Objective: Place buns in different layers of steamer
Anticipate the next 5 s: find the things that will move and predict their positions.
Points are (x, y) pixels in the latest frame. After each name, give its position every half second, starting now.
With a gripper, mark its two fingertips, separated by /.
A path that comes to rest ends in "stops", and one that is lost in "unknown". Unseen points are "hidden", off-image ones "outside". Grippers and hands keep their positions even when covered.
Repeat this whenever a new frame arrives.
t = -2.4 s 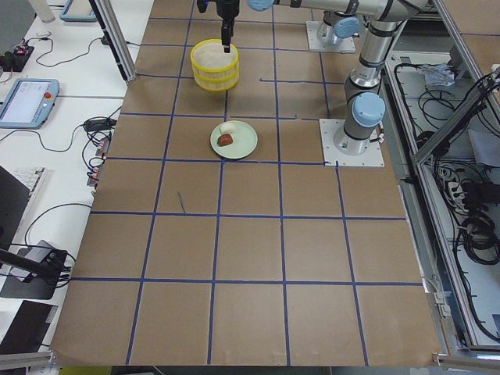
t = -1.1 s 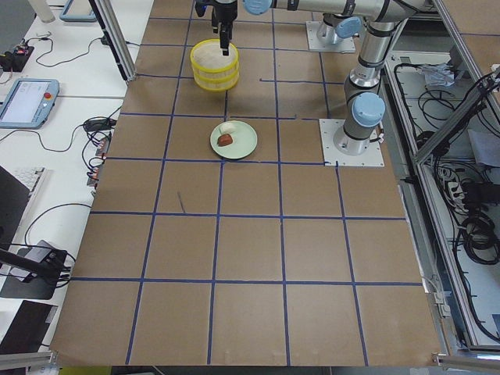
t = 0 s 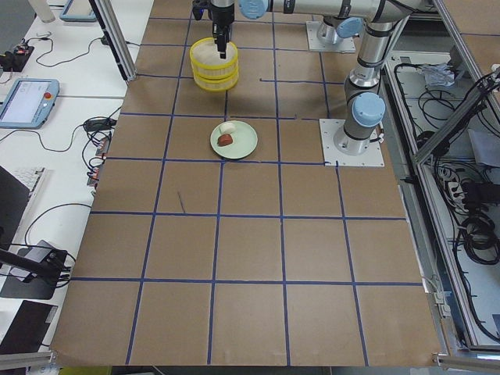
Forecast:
yellow steamer layer: (213, 58) (219, 35) (224, 14) (228, 9) (232, 4) (236, 0) stops
white bun: (227, 128) (227, 128) (227, 128) (227, 128) (227, 128) (227, 128) (229, 127) (230, 126) (221, 109) (212, 90) (211, 72)
left gripper: (223, 59)/(223, 51) (222, 89)/(223, 82) (221, 117)/(222, 110) (221, 122)/(222, 114) (222, 126)/(222, 119) (222, 130)/(223, 123) (224, 129)/(225, 122) (226, 128)/(226, 122) (218, 111)/(219, 104) (210, 92)/(211, 86) (209, 74)/(209, 68)
right gripper: (220, 42)/(220, 38) (223, 21)/(223, 18) (226, 2)/(226, 0) outside outside outside outside outside outside outside outside

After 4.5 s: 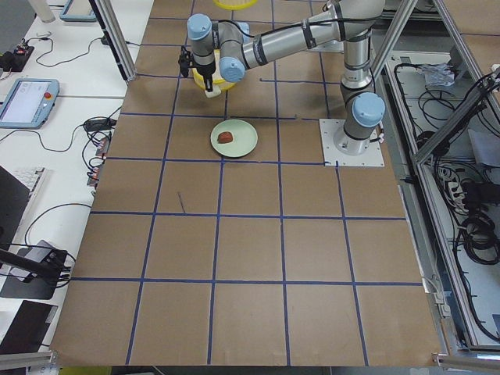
yellow steamer layer: (236, 0) (236, 0) (236, 0) (236, 0) (229, 18) (222, 36) (221, 42) (218, 50) (215, 58) stops
white bun: (212, 91) (211, 73) (212, 72) (213, 72) (213, 70) (213, 68) (213, 68) hidden hidden hidden hidden
brown bun: (225, 138) (225, 138) (225, 138) (225, 138) (225, 138) (225, 138) (225, 137) (219, 124) (214, 111) (212, 95) (211, 79)
left gripper: (210, 93)/(211, 87) (209, 75)/(210, 69) (206, 74)/(207, 67) (204, 75)/(205, 68) (210, 105)/(211, 98) (217, 135)/(218, 127) (223, 142)/(223, 134) (218, 128)/(219, 121) (214, 114)/(214, 107) (213, 98)/(213, 92) (212, 82)/(212, 75)
right gripper: outside outside outside outside outside (227, 23)/(227, 19) (227, 27)/(227, 23) (224, 34)/(224, 30) (221, 41)/(221, 37) stops

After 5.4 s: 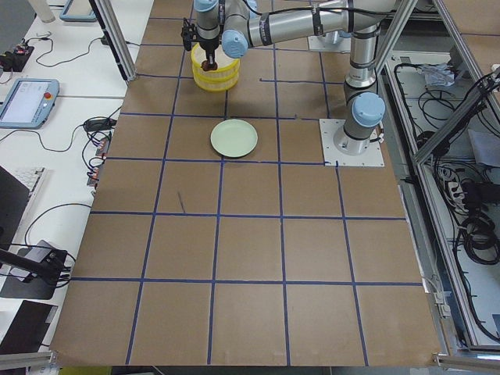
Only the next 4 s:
brown bun: (209, 66) (209, 66) (209, 62) (208, 59) (207, 55) (210, 54) (213, 56) stops
left gripper: (211, 68)/(211, 62) (212, 68)/(212, 62) (211, 65)/(211, 58) (210, 61)/(210, 55) (209, 57)/(209, 51) (212, 56)/(212, 50) (213, 57)/(213, 50) (216, 56)/(216, 49) (222, 55)/(222, 47)

